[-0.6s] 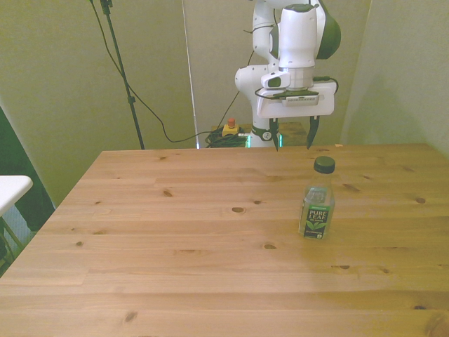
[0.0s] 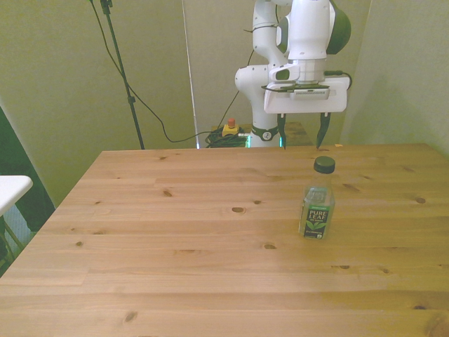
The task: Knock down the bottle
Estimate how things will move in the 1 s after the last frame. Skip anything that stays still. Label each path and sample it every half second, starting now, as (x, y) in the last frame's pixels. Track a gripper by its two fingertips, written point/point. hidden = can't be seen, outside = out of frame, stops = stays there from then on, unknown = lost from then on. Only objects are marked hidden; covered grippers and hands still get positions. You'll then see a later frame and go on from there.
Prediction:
robot gripper: (285, 149)/(317, 148) (298, 148)/(321, 150) (312, 161)/(318, 161)

